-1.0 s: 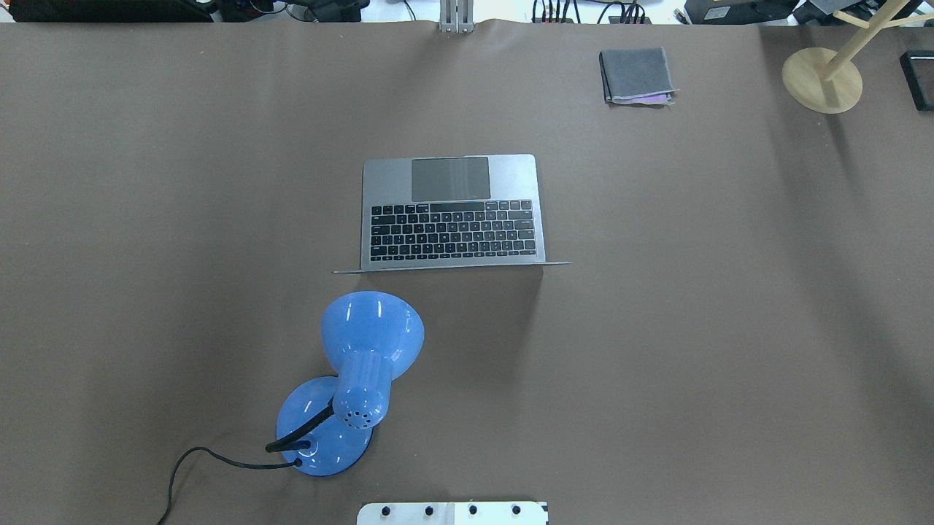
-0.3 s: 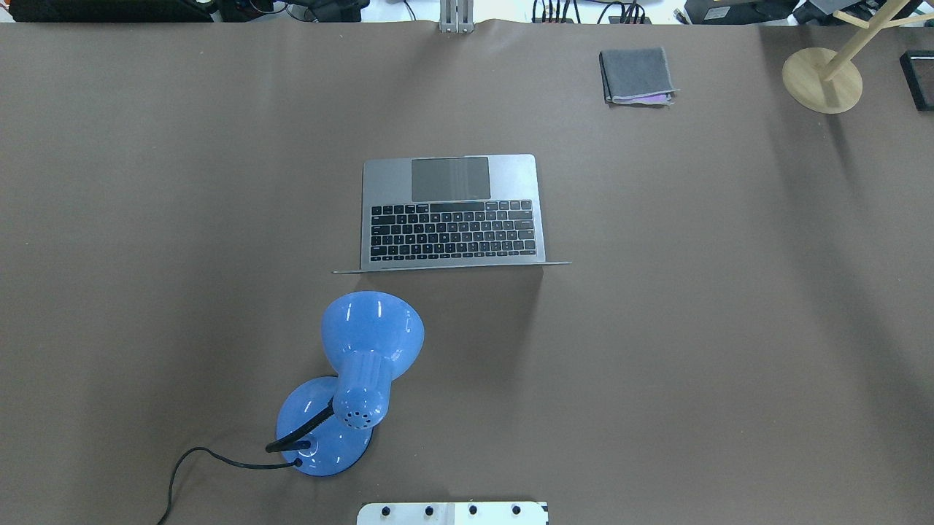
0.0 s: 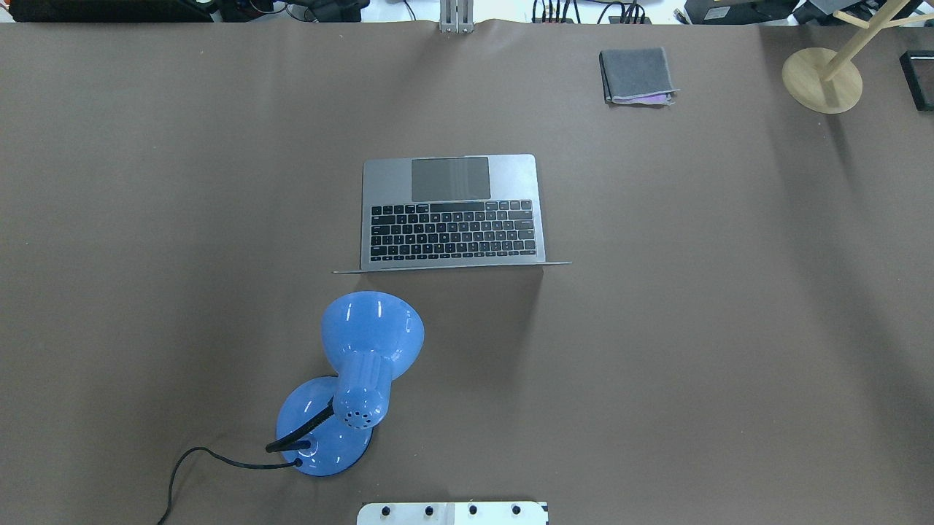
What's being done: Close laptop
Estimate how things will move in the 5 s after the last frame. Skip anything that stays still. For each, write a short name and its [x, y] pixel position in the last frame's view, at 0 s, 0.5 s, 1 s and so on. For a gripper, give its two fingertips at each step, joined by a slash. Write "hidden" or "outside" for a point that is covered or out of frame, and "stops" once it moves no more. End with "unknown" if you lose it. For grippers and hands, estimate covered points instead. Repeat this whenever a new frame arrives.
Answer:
robot's left gripper: outside outside outside outside outside/[4, 203] [169, 254]/[169, 254] [271, 281]/[271, 281] [312, 289]/[312, 289] [331, 294]/[331, 294] [340, 298]/[340, 298] [349, 279]/[349, 279]
robot's right gripper: outside outside outside outside [851, 214]/[875, 216] [714, 267]/[714, 267] [596, 317]/[596, 317] [571, 312]/[571, 312] [561, 299]/[561, 299] [562, 290]/[562, 290] [555, 263]/[555, 263]

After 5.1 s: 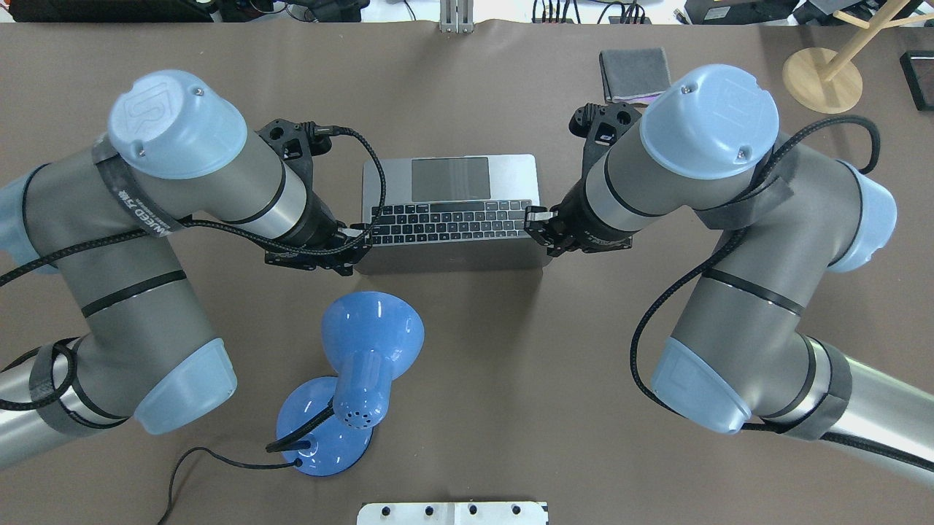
robot's left gripper: [348, 269]/[348, 269] [348, 220]/[348, 220] [357, 183]/[357, 183] [361, 166]/[361, 166] [367, 159]/[367, 159] [369, 158]/[369, 158] [371, 159]/[371, 159] [362, 152]/[362, 152] [228, 128]/[228, 128] [30, 124]/[30, 124] outside
robot's right gripper: [552, 251]/[552, 251] [546, 213]/[546, 213] [536, 175]/[536, 175] [525, 151]/[525, 151] [520, 152]/[520, 152] [519, 156]/[519, 156] [519, 164]/[519, 164] [532, 147]/[532, 147] [658, 120]/[658, 120] [820, 145]/[820, 145] outside

